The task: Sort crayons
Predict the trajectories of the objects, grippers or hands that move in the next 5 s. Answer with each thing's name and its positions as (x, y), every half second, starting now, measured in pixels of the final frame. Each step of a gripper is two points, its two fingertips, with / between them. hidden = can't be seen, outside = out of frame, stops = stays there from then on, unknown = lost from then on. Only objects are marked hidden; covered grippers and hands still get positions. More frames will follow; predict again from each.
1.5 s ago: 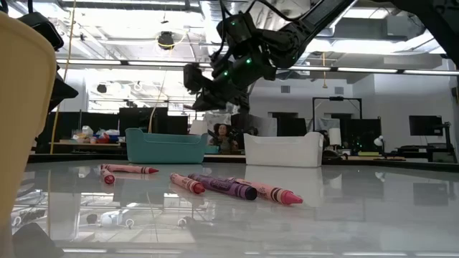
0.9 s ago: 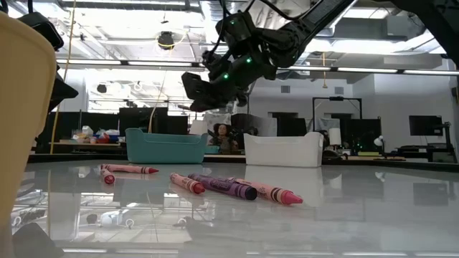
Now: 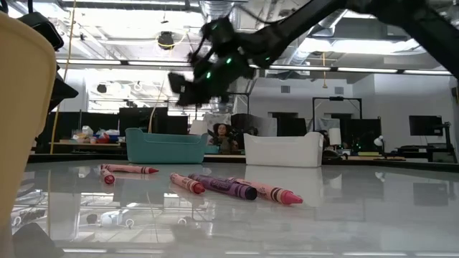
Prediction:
red crayon: (131, 167) (131, 167) (131, 167) (131, 167) (131, 167) (131, 167) (131, 167) (135, 167) (139, 167) stops
robot's right gripper: (178, 102)/(178, 102) (176, 121)/(176, 121) (185, 131)/(188, 131) (178, 128)/(182, 128) (154, 94)/(157, 94) (112, 130)/(115, 129) (106, 144)/(110, 143) (111, 168)/(116, 167) (99, 135)/(104, 135) (121, 150)/(125, 149) (137, 173)/(141, 171)

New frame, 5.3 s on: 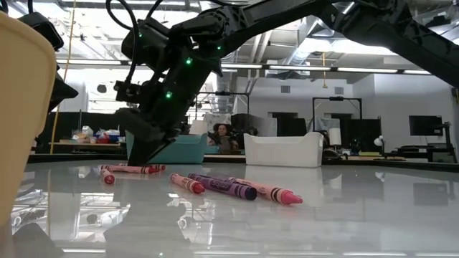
red crayon: (142, 167) (141, 167) (128, 149) (139, 135) (151, 122) (165, 118) (179, 121) (187, 126) (190, 128) (190, 128) hidden
robot's right gripper: (137, 173)/(141, 172) (135, 171)/(135, 171) (123, 147)/(124, 147) (133, 125)/(133, 125) (147, 123)/(147, 123) (165, 115)/(165, 115) (178, 120)/(178, 120) (188, 127)/(189, 127) (188, 127)/(189, 127) (191, 133)/(192, 133) (193, 142)/(195, 142)

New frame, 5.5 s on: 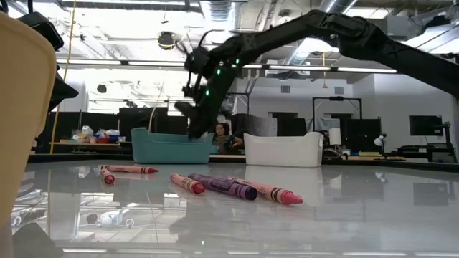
robot's right gripper: (190, 138)/(195, 138) (207, 48)/(211, 50) (252, 9)/(255, 13) outside outside outside outside outside outside outside (73, 26)/(90, 33)

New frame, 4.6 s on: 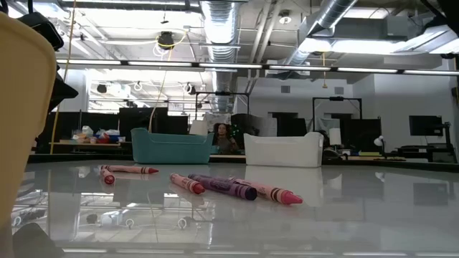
robot's right gripper: outside (83, 50)/(98, 54) (168, 101)/(175, 97) (184, 38)/(187, 38) outside (216, 24)/(218, 30) (214, 13)/(216, 20) (216, 16)/(218, 24) (191, 70)/(195, 76) (144, 68)/(150, 73) (145, 69)/(151, 74)

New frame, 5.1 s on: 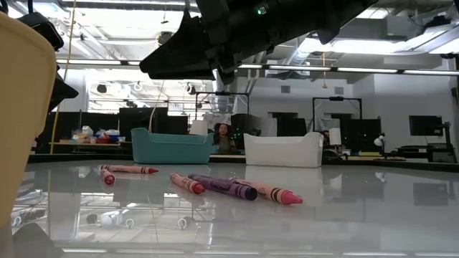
robot's right gripper: (144, 68)/(151, 74) (146, 72)/(152, 77) (148, 76)/(154, 81) (148, 76)/(154, 81) (156, 89)/(163, 92) (154, 84)/(161, 88) (181, 125)/(188, 126) (181, 129)/(189, 129) (180, 129)/(188, 130) (173, 120)/(180, 120) (170, 107)/(178, 108)

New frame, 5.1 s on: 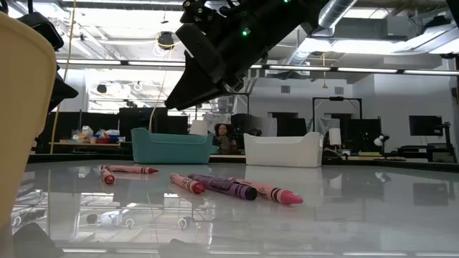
red crayon: (130, 169) (130, 169) (130, 169) (130, 169) (130, 169) (130, 169) (130, 169) (130, 169) (131, 169) (136, 166) (140, 158)
robot's right gripper: (169, 106)/(177, 107) (168, 104)/(176, 106) (163, 96)/(172, 98) (163, 96)/(173, 98) (153, 120)/(164, 120) (135, 121)/(149, 120) (134, 149)/(153, 144) (132, 171)/(151, 164) (145, 180)/(157, 176) (150, 178)/(151, 178) (151, 148)/(152, 148)

